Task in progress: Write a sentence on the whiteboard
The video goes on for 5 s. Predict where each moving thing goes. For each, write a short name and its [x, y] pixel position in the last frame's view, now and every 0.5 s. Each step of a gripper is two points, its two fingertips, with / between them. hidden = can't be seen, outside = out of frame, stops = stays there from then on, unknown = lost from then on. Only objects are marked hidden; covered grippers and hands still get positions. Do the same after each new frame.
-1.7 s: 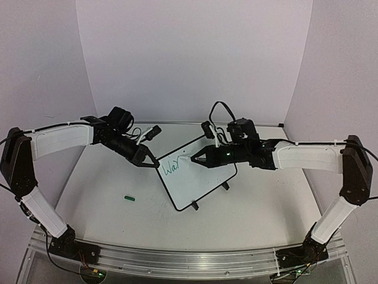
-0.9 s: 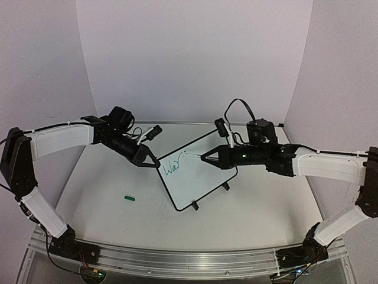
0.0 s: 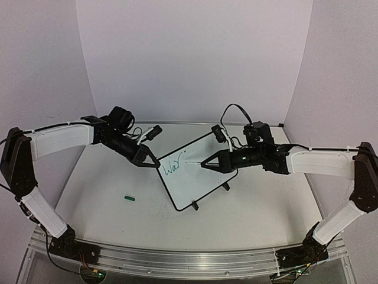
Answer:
white marker with green tip: [203, 164] [201, 164] [200, 163] [197, 160] [196, 161] [196, 165] [197, 166] [196, 163] [196, 158] [199, 155] [199, 159]
right gripper: [201, 163]/[201, 166] [199, 162]/[199, 165] [198, 162]/[198, 165] [196, 159]/[196, 162] [194, 160]/[194, 163] [194, 164]/[194, 167] [194, 165]/[194, 168] [194, 162]/[194, 165] [194, 157]/[194, 160] [197, 154]/[197, 157] [197, 158]/[197, 161]

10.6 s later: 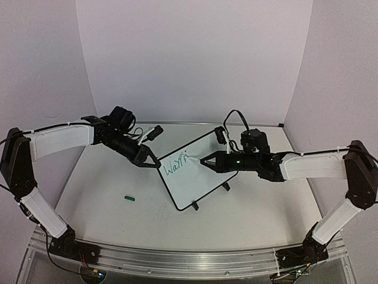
white marker with green tip: [202, 161] [205, 161] [208, 159] [208, 161] [205, 159] [204, 159] [208, 154] [207, 155] [205, 155] [207, 158] [208, 154]
right gripper: [200, 159]/[200, 163] [203, 159]/[203, 162] [206, 158]/[206, 161] [207, 159]/[207, 162] [204, 157]/[204, 161] [203, 157]/[203, 160] [206, 153]/[206, 156] [205, 153]/[205, 156] [203, 154]/[203, 157] [206, 157]/[206, 160] [206, 152]/[206, 155]

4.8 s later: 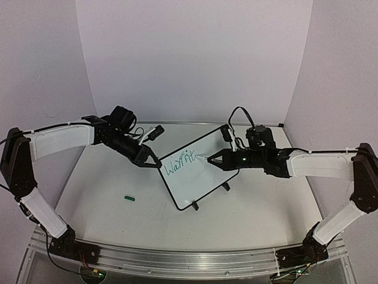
white marker with green tip: [209, 159] [206, 148] [206, 151] [209, 160] [209, 158] [208, 156] [209, 156] [213, 155] [215, 151] [216, 151] [218, 159]
right gripper: [207, 158]/[207, 161] [204, 146]/[204, 149] [204, 150]/[204, 153] [207, 159]/[207, 162] [207, 157]/[207, 160] [207, 154]/[207, 158] [207, 154]/[207, 158] [211, 153]/[211, 156] [214, 150]/[214, 153] [214, 149]/[214, 152] [216, 157]/[216, 160]

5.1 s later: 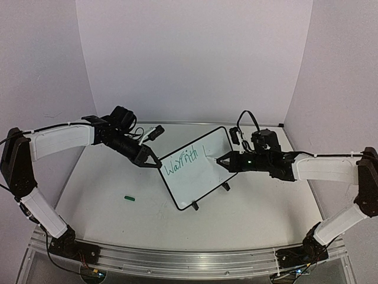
white marker with green tip: [219, 161] [216, 155] [214, 150] [217, 145] [217, 148] [218, 152] [219, 155] [219, 153] [219, 150] stops
right gripper: [217, 159]/[217, 162] [215, 154]/[215, 157] [212, 148]/[212, 151] [216, 143]/[216, 146] [216, 146]/[216, 150] [217, 150]/[217, 153] [218, 153]/[218, 157] [217, 151]/[217, 155] [217, 148]/[217, 152] stops

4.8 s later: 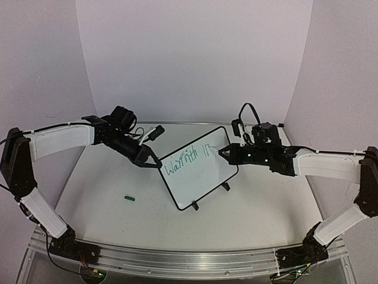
white marker with green tip: [220, 152] [224, 149] [225, 149] [225, 149] [225, 146] [226, 143] [226, 145] [227, 151] [229, 149] [227, 136] [227, 139]
right gripper: [219, 150]/[219, 154] [222, 148]/[222, 151] [223, 147]/[223, 150] [223, 147]/[223, 150] [223, 144]/[223, 147] [224, 142]/[224, 144] [224, 143]/[224, 146] [225, 149]/[225, 152] [227, 148]/[228, 150] [225, 135]/[225, 137] [225, 137]/[225, 140]

